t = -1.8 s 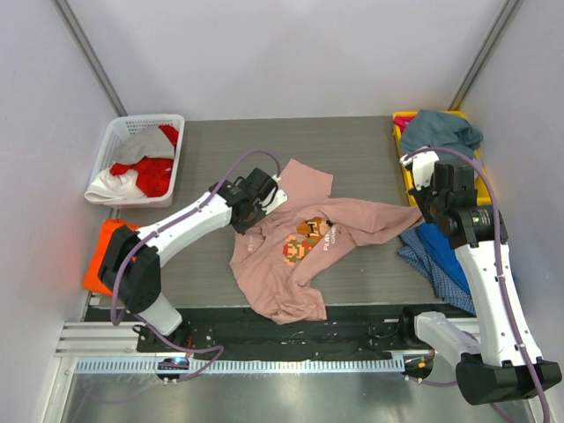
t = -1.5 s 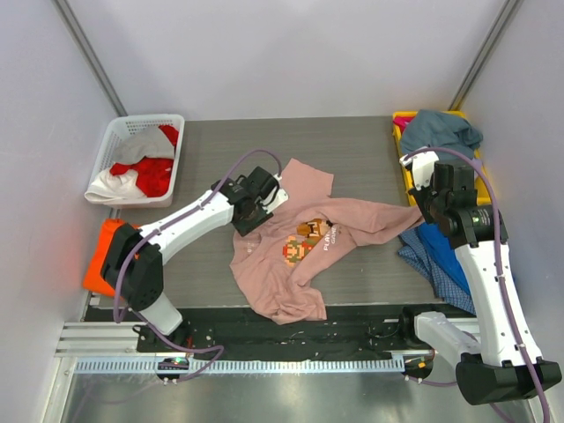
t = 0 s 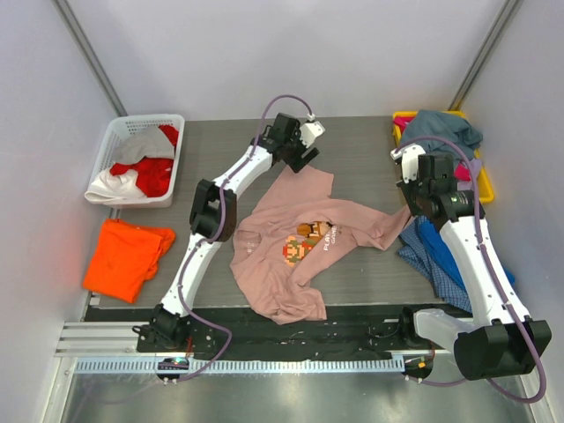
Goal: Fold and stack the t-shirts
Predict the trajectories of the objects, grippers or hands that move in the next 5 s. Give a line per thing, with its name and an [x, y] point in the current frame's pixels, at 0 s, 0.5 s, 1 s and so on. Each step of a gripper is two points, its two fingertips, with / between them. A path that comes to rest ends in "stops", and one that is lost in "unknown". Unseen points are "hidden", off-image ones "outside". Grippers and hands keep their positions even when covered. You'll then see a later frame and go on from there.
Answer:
pink t-shirt with pixel print: [303, 240] [303, 240] [302, 241] [301, 241] [301, 238] [299, 223] [302, 207] [307, 193] [308, 170] stops
robot's left gripper: [292, 148]/[305, 165] [289, 153]/[303, 170] [288, 170]/[299, 185] [290, 183]/[291, 184] [284, 173]/[284, 173] [256, 119]/[256, 119] [211, 134]/[212, 135] [158, 118]/[159, 118] [185, 38]/[185, 38] [143, 35]/[144, 35] [108, 69]/[108, 70]
robot's right gripper: [417, 202]/[417, 202] [417, 204]/[417, 204] [417, 204]/[417, 204] [417, 206]/[417, 206] [415, 198]/[415, 198] [413, 165]/[413, 165] [428, 153]/[428, 153] [464, 137]/[464, 137] [440, 86]/[440, 86] [477, 58]/[477, 58] [509, 98]/[509, 98]

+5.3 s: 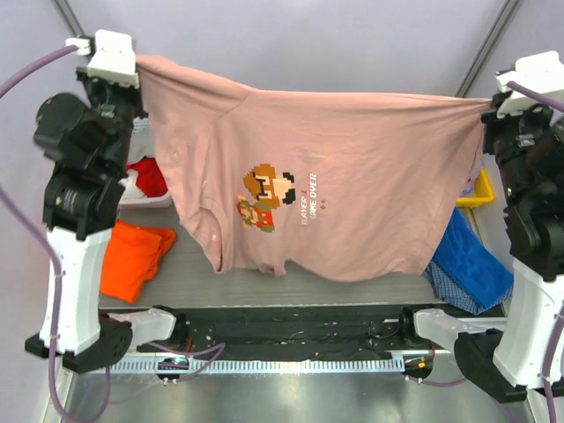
pink t-shirt with pixel print: [309, 172] [313, 126] [302, 89] [294, 171] [307, 155] [317, 140] [299, 210] [313, 165] [296, 81] [285, 144] [303, 180]
robot's left gripper: [127, 61]/[128, 61] [163, 17]/[163, 17] [134, 31]/[134, 31] [202, 169]/[202, 169] [191, 93]/[192, 93] [114, 73]/[115, 73] [67, 94]/[67, 94] [181, 31]/[182, 31] [167, 31]/[168, 31] [190, 102]/[190, 102] [213, 167]/[213, 168]
robot's right gripper: [496, 99]/[496, 99] [456, 46]/[456, 46] [472, 63]/[472, 63] [416, 184]/[416, 184] [441, 108]/[441, 108] [515, 84]/[515, 84] outside [460, 55]/[460, 55] [459, 58]/[459, 58] [434, 147]/[434, 147] [413, 193]/[413, 193]

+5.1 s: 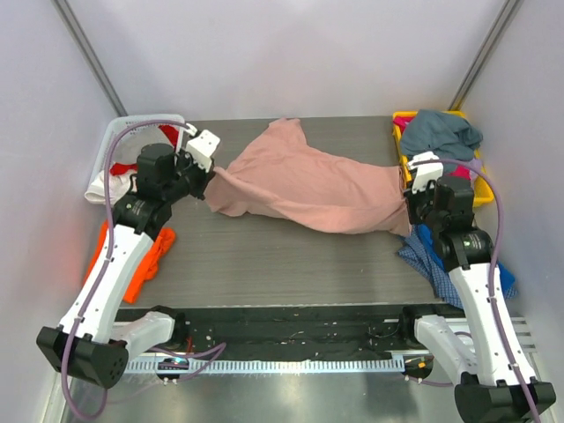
pink t-shirt with pixel print: [306, 184] [304, 198] [301, 202] [300, 206] [299, 210] [297, 217] [299, 223] stops
robot's left gripper: [214, 172]/[214, 172] [225, 219]/[225, 219] [217, 237]/[217, 237] [208, 253]/[208, 253] [204, 266]/[204, 266] [199, 276]/[199, 277] [193, 275]/[195, 283] [202, 242]/[210, 261] [222, 164]/[243, 183] [236, 133]/[258, 148] [235, 132]/[254, 148]
robot's right gripper: [409, 199]/[409, 199] [401, 220]/[401, 220] [408, 241]/[408, 241] [410, 255]/[410, 255] [411, 265]/[411, 265] [412, 272]/[412, 272] [411, 281]/[417, 271] [404, 252]/[414, 242] [387, 189]/[406, 181] [379, 178]/[397, 172] [376, 177]/[394, 170]

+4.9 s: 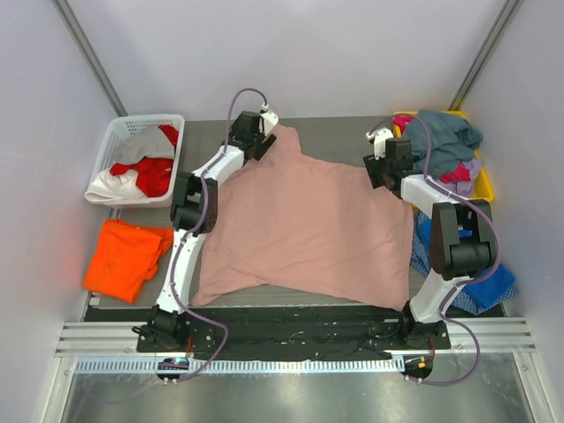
pink t-shirt with pixel print: [300, 226] [294, 221] [284, 214] [279, 211] stops
robot's left gripper: [236, 133]/[256, 148] [221, 131]/[240, 147] [204, 132]/[224, 147] [191, 137]/[211, 152] [202, 128]/[221, 145] [202, 123]/[219, 141] [197, 119]/[214, 136] [186, 106]/[209, 122] [192, 171]/[214, 196] [198, 244]/[213, 269] [215, 257]/[225, 273]
robot's right gripper: [376, 178]/[393, 171] [377, 181]/[394, 174] [378, 182]/[395, 175] [375, 178]/[392, 171] [365, 184]/[380, 176] [365, 185]/[380, 177] [366, 186]/[381, 178] [372, 185]/[388, 176] [391, 233]/[404, 220] [387, 247]/[399, 233] [387, 251]/[398, 238]

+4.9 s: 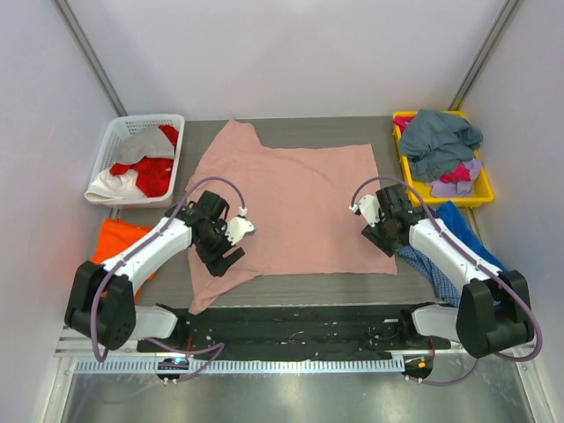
robot's left gripper: [212, 255]/[223, 274] [217, 261]/[225, 274] [216, 267]/[222, 278] [218, 269]/[223, 277] [221, 271]/[225, 278] [224, 275]/[224, 275] [223, 261]/[223, 261] [220, 262]/[220, 263] [219, 263]/[219, 263] [219, 262]/[219, 263] [217, 259]/[217, 259]
robot's right gripper: [387, 250]/[398, 237] [388, 253]/[398, 241] [389, 252]/[400, 240] [390, 256]/[402, 243] [391, 259]/[401, 246] [391, 262]/[402, 249] [391, 261]/[401, 249] [388, 265]/[399, 253] [390, 276]/[398, 263] [389, 276]/[394, 267] [391, 272]/[391, 272]

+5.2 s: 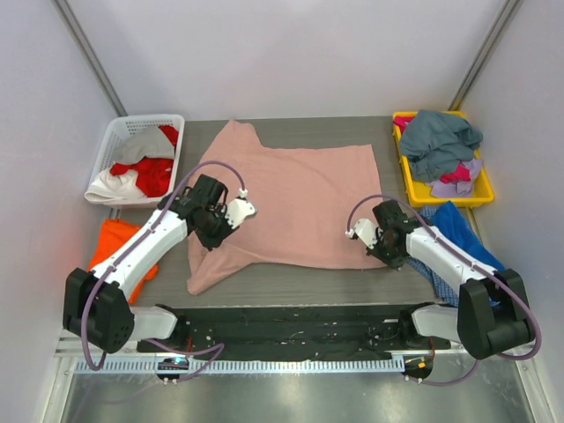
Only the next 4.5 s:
pink t-shirt with pixel print: [279, 206] [279, 200] [279, 195] [279, 194] stops
robot's left gripper: [219, 244]/[219, 245] [221, 222]/[221, 222] [220, 201]/[220, 201] [222, 191]/[222, 191] [223, 192]/[223, 192] [223, 192]/[223, 192] [226, 182]/[226, 183] [227, 180]/[228, 183] [217, 173]/[225, 189] [204, 219]/[214, 230]
robot's right gripper: [393, 265]/[393, 265] [394, 248]/[394, 248] [390, 235]/[390, 235] [388, 225]/[388, 225] [385, 211]/[385, 211] [387, 208]/[387, 208] [387, 205]/[387, 205] [384, 207]/[388, 200] [386, 211]/[390, 203] [390, 223]/[395, 215]

